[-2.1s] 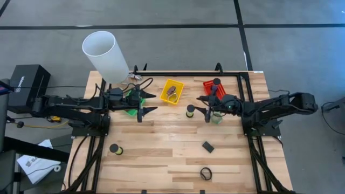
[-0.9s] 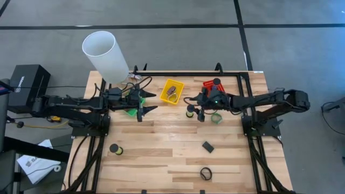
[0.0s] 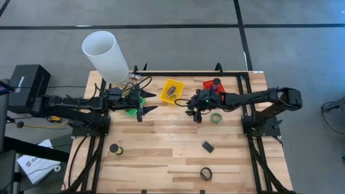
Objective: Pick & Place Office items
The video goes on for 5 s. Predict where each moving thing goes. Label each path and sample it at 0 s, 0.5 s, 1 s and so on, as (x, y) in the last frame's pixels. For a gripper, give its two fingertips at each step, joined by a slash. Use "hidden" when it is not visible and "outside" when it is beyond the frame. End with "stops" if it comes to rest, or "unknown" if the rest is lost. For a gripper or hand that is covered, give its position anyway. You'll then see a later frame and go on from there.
robot's right gripper: (185, 112)/(186, 104) (186, 109)/(187, 102) (188, 110)/(189, 103) (188, 110)/(189, 103) (188, 110)/(189, 103) (189, 109)/(190, 102) (195, 105)/(196, 99) (211, 87)/(215, 82) (211, 86)/(215, 81) (207, 86)/(212, 81) (207, 87)/(213, 82)

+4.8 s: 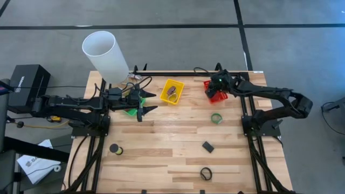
robot's right gripper: (207, 86)/(212, 82) (207, 87)/(213, 81) (208, 85)/(214, 79) (204, 92)/(208, 86) (196, 116)/(197, 110) (196, 123)/(197, 116) (212, 126)/(214, 120) (209, 138)/(211, 133) (211, 147)/(214, 142) (205, 148)/(209, 143) (206, 149)/(210, 144)

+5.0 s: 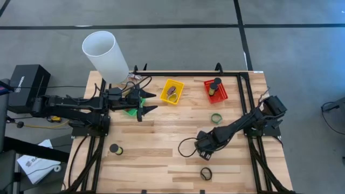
small black rectangular box: hidden (198, 140) (197, 126) (190, 106) (183, 103) (179, 103) (176, 103) (173, 107) (170, 111) hidden hidden
robot's left gripper: (156, 96)/(158, 106) (156, 96)/(158, 106) (156, 96)/(158, 106) (162, 96)/(163, 105) (176, 97)/(178, 107) (180, 100)/(181, 109) (181, 100)/(181, 109) (181, 101)/(181, 108) (181, 102)/(181, 108) (180, 108)/(180, 110) (177, 109)/(177, 112)
robot's right gripper: (206, 149)/(210, 144) (206, 147)/(208, 142) (200, 133)/(201, 128) (188, 107)/(189, 102) (181, 106)/(181, 101) (179, 103)/(180, 97) (173, 107)/(174, 101) (174, 105)/(174, 100) (174, 106)/(174, 99) (178, 106)/(179, 100) (188, 117)/(189, 112)

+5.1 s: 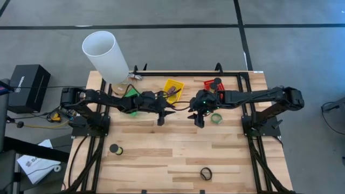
robot's left gripper: (175, 108)/(175, 112) (163, 105)/(163, 110) (163, 107)/(163, 113) (163, 110)/(163, 114) (163, 110)/(163, 112) (145, 101)/(146, 103) (131, 101)/(133, 103) (133, 104)/(134, 105) (137, 101)/(140, 105) (148, 99)/(151, 104) (151, 105)/(153, 108)
robot's right gripper: (188, 118)/(188, 112) (187, 117)/(188, 112) (187, 117)/(188, 112) (187, 117)/(188, 112) (187, 117)/(188, 112) (187, 117)/(188, 112) (187, 117)/(187, 112) (187, 118)/(187, 112) (187, 118)/(187, 112) (183, 114)/(183, 108) (190, 141)/(188, 134)

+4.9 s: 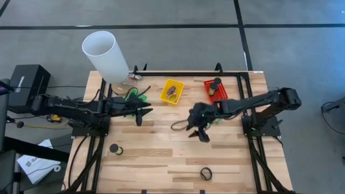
green tape roll: (216, 118) hidden (216, 118) (216, 118) (196, 107) (175, 95) (169, 94) stops
robot's left gripper: (151, 104)/(153, 108) (151, 105)/(153, 108) (152, 104)/(153, 108) (152, 104)/(153, 108) (152, 104)/(153, 108) (152, 104)/(153, 108) (152, 104)/(153, 108) (153, 118)/(153, 123) (152, 125)/(151, 134) (126, 136)/(128, 145) (115, 141)/(119, 150)
robot's right gripper: (188, 136)/(186, 130) (206, 130)/(207, 122) (211, 123)/(214, 117) (211, 121)/(211, 120) (179, 110)/(179, 110) (168, 96)/(168, 95) (170, 90)/(172, 85) (168, 105)/(170, 98) (167, 118)/(168, 111) (172, 125)/(173, 118) (171, 128)/(172, 121)

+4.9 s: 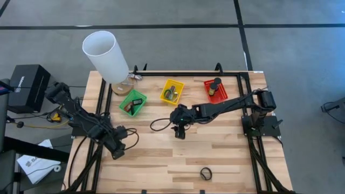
yellow-green thread spool with black ends: hidden hidden hidden hidden hidden hidden (162, 135) (187, 124) (191, 125) (185, 125) (180, 125)
robot's left gripper: (117, 139)/(121, 149) (113, 142)/(118, 152) (111, 142)/(116, 152) (112, 144)/(116, 151) (114, 146)/(118, 152) (125, 148)/(129, 153) (156, 129)/(157, 135) (186, 114)/(186, 121) (187, 118)/(186, 125) (178, 120)/(178, 128) (180, 121)/(180, 127)
robot's right gripper: (171, 128)/(172, 121) (171, 128)/(172, 120) (172, 128)/(172, 121) (172, 128)/(173, 121) (183, 125)/(184, 117) (202, 126)/(202, 118) (206, 125)/(205, 117) (216, 124)/(215, 116) (215, 124)/(215, 116) (214, 127)/(213, 119) (213, 127)/(212, 119)

